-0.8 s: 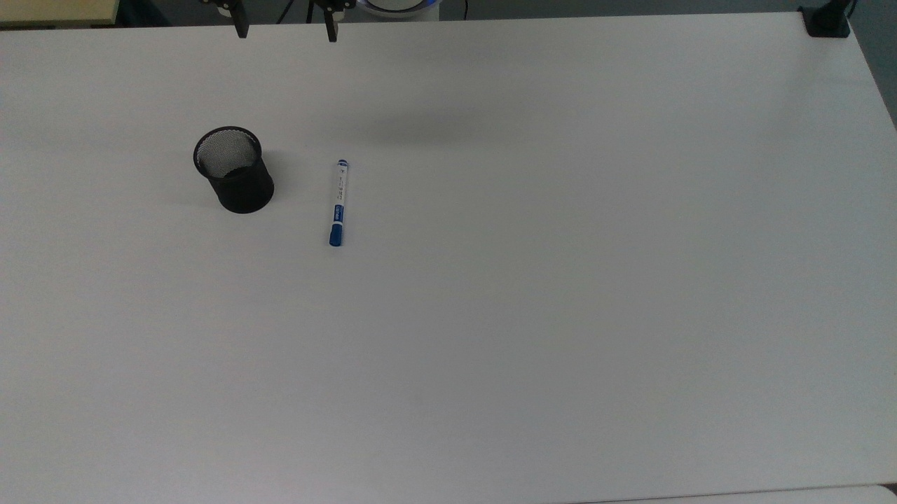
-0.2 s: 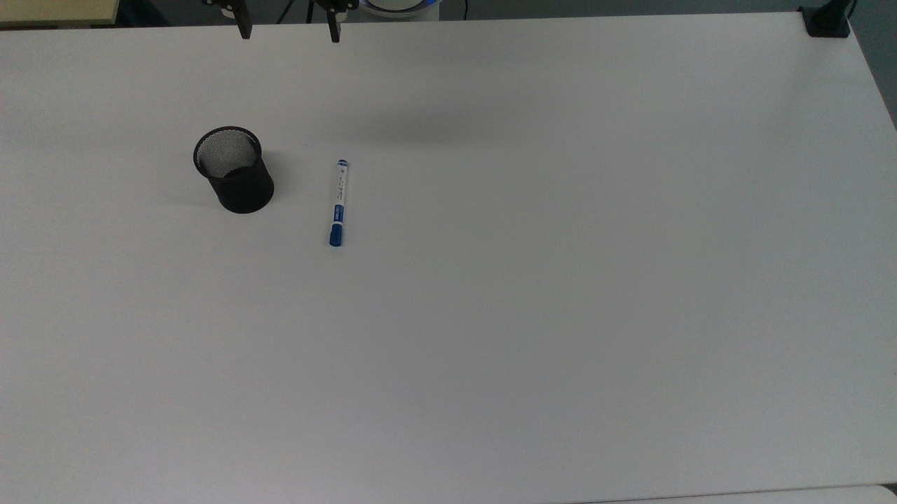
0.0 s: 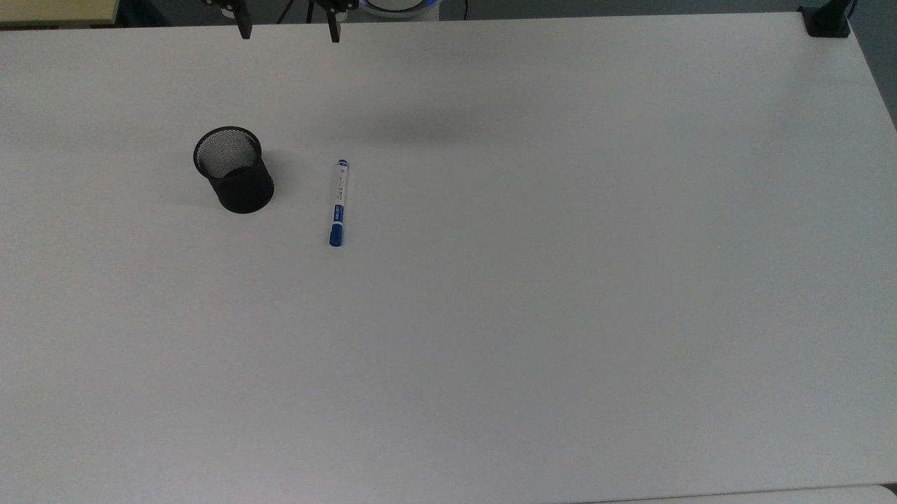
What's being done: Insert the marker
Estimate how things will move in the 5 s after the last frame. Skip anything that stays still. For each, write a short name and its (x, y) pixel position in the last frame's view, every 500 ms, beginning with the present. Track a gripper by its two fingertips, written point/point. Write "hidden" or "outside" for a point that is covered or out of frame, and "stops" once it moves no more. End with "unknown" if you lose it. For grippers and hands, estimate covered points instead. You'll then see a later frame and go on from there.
blue and white marker: (339, 203) (339, 203) (339, 203) (339, 203) (339, 203) (331, 197) (260, 156) (202, 126) (196, 135) (221, 160) (234, 173)
black robot gripper: (247, 38)/(336, 42) (243, 38)/(333, 42) (241, 90)/(328, 91) (276, 167)/(351, 172) (308, 226)/(366, 238) (318, 238)/(332, 241) (228, 190)/(244, 195) (166, 148)/(184, 154) (158, 148)/(177, 152) (164, 158)/(192, 165) (148, 148)/(211, 165)

